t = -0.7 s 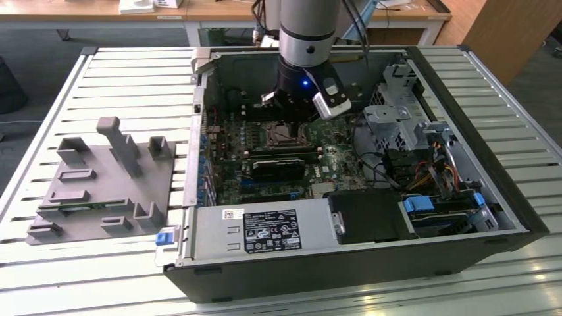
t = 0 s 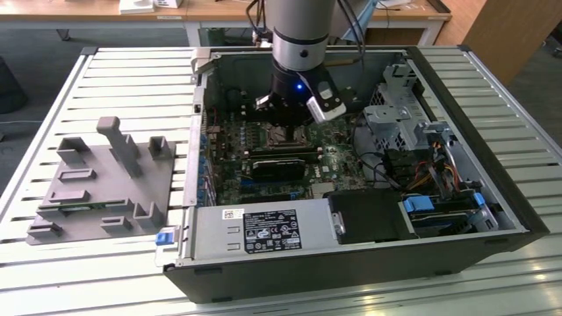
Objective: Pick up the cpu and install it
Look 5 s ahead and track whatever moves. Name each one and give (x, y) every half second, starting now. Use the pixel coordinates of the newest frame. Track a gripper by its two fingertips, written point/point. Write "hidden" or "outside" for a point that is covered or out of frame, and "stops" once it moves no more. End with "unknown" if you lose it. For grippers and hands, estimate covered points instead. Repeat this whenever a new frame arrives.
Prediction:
metal CPU socket lever: (292, 140) (290, 142) (288, 143) (287, 144) (286, 144) stops
gripper: (288, 142)/(288, 142) (282, 144)/(282, 144) (281, 147)/(281, 147) (279, 149)/(279, 149) (277, 150)/(277, 150) (273, 150)/(273, 150) (271, 150)/(271, 150) stops

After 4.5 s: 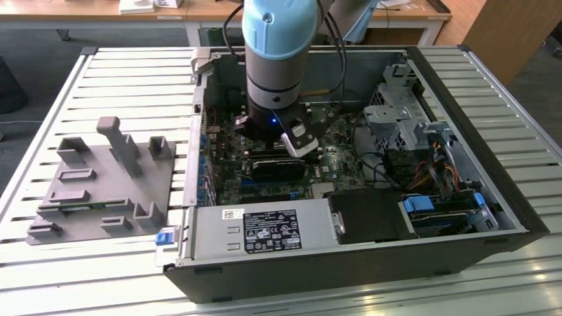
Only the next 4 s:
gripper: (269, 150)/(269, 150) (269, 150)/(268, 150) (268, 149)/(267, 149) (267, 149)/(267, 149) (266, 149)/(266, 149) (265, 149)/(265, 149) (265, 145)/(265, 145) (265, 139)/(265, 139) (265, 134)/(265, 134)

